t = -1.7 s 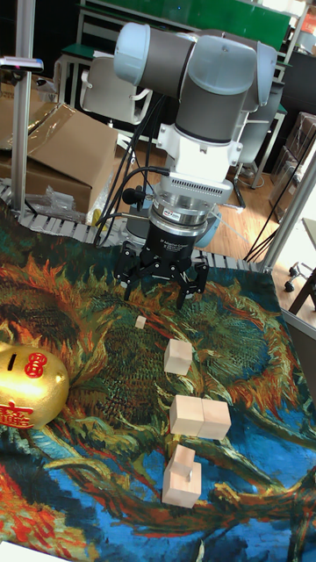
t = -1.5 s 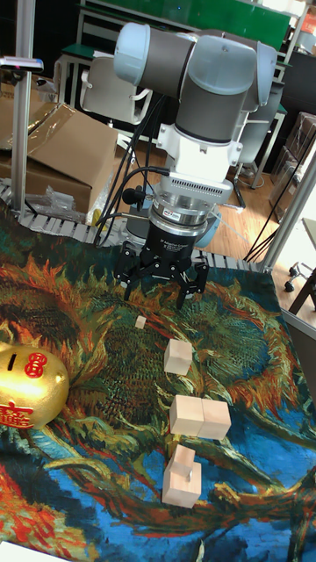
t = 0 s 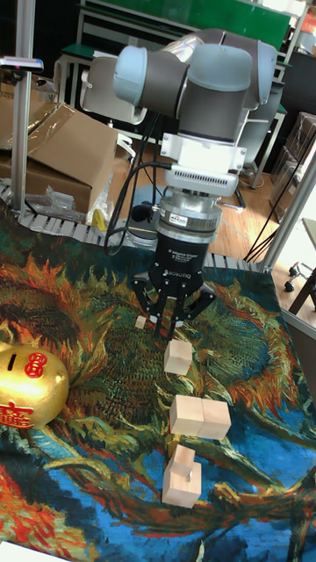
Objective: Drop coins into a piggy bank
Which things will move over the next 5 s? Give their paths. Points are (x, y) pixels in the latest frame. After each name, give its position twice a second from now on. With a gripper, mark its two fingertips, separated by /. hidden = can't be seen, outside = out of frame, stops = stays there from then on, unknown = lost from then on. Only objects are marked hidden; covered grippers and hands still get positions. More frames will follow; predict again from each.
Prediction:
black two-finger gripper: (157, 339)/(169, 340) (163, 348)/(176, 350) (170, 356)/(182, 358) (180, 356)/(185, 357) (176, 341)/(184, 342) (170, 337)/(184, 339) (162, 340)/(184, 343) (157, 344)/(185, 348) (157, 349)/(186, 354) (163, 365)/(192, 370) (170, 386)/(199, 390)

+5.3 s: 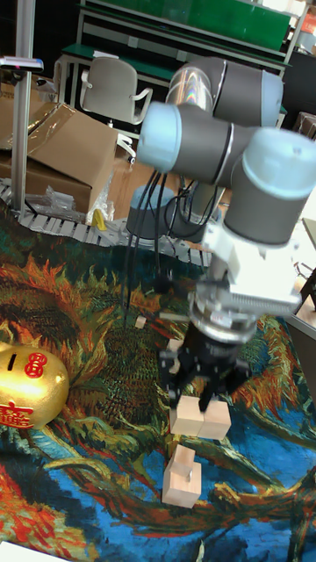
black two-finger gripper: (173, 407)/(202, 411) (176, 434)/(205, 438) (178, 452)/(207, 456) (180, 463)/(208, 467) (182, 471)/(209, 476) (184, 476)/(211, 481) (187, 481)/(213, 485) (186, 479)/(213, 484) (186, 477)/(212, 481) (186, 475)/(212, 479) (186, 479)/(210, 483)

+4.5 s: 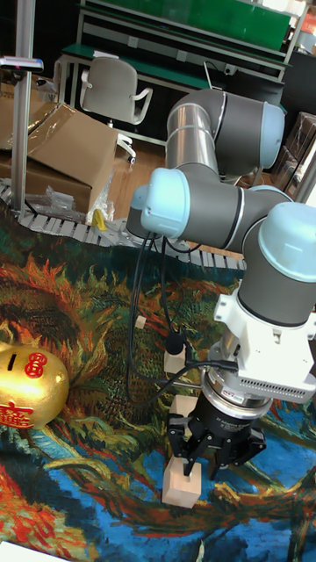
black two-finger gripper: (186, 475)/(212, 479) (186, 479)/(210, 483) (185, 484)/(209, 488) (185, 489)/(208, 492) (185, 492)/(207, 495) (185, 494)/(205, 497) (183, 494)/(203, 498) stops

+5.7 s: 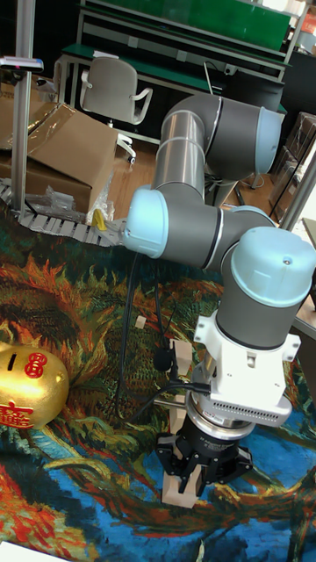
black two-finger gripper: (181, 492)/(198, 496) (181, 491)/(198, 494) (181, 490)/(198, 493) (181, 490)/(198, 493) (182, 490)/(198, 493) (182, 489)/(198, 492) (183, 489)/(199, 491) (183, 488)/(199, 491) (183, 487)/(198, 490) (184, 487)/(199, 490) (185, 487)/(199, 490)

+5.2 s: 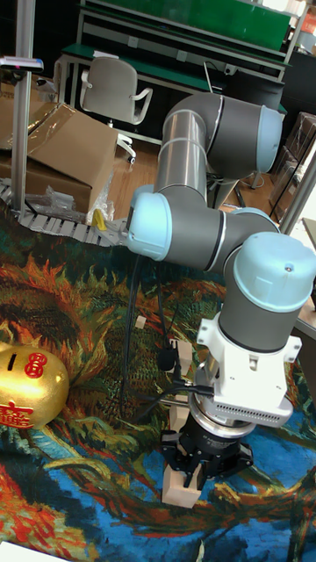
black two-finger gripper: (186, 486)/(199, 489) (191, 483)/(201, 486) (196, 480)/(203, 482) (192, 476)/(197, 477) (190, 475)/(196, 476) (191, 475)/(196, 476) (194, 476)/(199, 478) (195, 474)/(200, 476) (194, 467)/(199, 468) (187, 458)/(192, 459) (171, 446)/(176, 448)

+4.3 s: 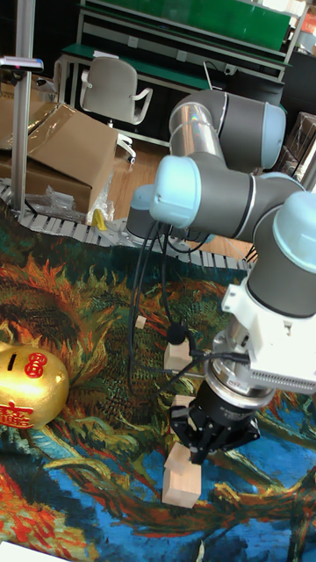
black two-finger gripper: (194, 462)/(199, 464) (177, 451)/(182, 452) (158, 439)/(163, 440) (136, 426)/(141, 428) (114, 414)/(119, 415) (97, 399)/(102, 400) (84, 384)/(89, 384) (69, 370)/(75, 371) (50, 367)/(56, 368) (31, 364)/(37, 365) (18, 363)/(24, 364)

